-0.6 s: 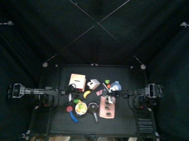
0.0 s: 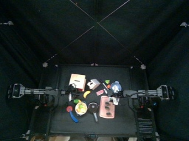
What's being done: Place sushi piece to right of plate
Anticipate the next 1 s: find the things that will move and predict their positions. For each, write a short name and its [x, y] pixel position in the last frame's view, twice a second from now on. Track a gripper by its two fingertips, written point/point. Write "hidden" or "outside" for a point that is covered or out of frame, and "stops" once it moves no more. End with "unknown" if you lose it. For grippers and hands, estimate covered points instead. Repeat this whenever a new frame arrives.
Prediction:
dark sushi piece: [111, 101] [116, 102] [117, 103]
robot's right gripper: [109, 102]/[110, 97] [117, 106]/[117, 101] [116, 105]/[117, 100]

